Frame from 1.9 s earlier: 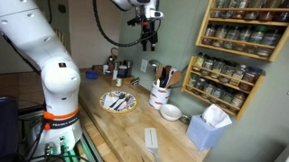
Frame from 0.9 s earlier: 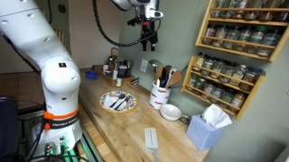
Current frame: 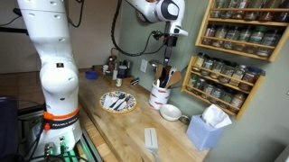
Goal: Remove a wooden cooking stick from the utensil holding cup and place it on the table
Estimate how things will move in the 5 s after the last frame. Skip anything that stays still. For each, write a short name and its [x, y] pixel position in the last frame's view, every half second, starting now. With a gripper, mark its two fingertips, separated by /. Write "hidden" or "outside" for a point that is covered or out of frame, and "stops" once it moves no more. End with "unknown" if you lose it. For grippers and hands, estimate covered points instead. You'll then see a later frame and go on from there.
wooden cooking spoon: [170, 84] [170, 84] [170, 84] [170, 84] [170, 84] [169, 84] [170, 80] [172, 73] [174, 68] [172, 64] [165, 62]
gripper: [166, 66]/[165, 65] [167, 65]/[171, 64] [168, 66]/[172, 65] [173, 71]/[177, 69] [176, 74]/[178, 72] [177, 73]/[178, 73] [177, 69]/[177, 69] [180, 58]/[181, 58] [184, 51]/[185, 50] [177, 49]/[178, 49] [172, 48]/[173, 48]

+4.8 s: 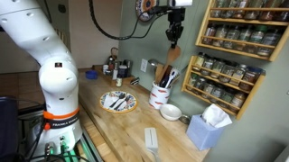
wooden cooking spoon: [168, 63] [160, 61] [153, 64] [147, 74] [140, 84] [144, 90] [145, 94] [145, 94] hidden hidden hidden
gripper: [174, 49]/[175, 48] [166, 47]/[167, 46] [153, 54]/[154, 53] [139, 68]/[140, 67] [139, 79]/[140, 78] [146, 85]/[147, 84] [145, 89]/[146, 88] [145, 90]/[146, 89] [145, 88]/[145, 87] [141, 83]/[142, 81] [139, 90]/[140, 89]

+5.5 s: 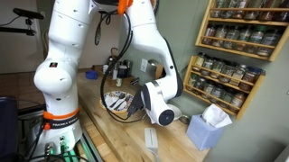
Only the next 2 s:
gripper: [141, 98]/[142, 97] [143, 105]/[145, 100] [145, 111]/[150, 100] [155, 111]/[157, 97] [164, 105]/[162, 92]

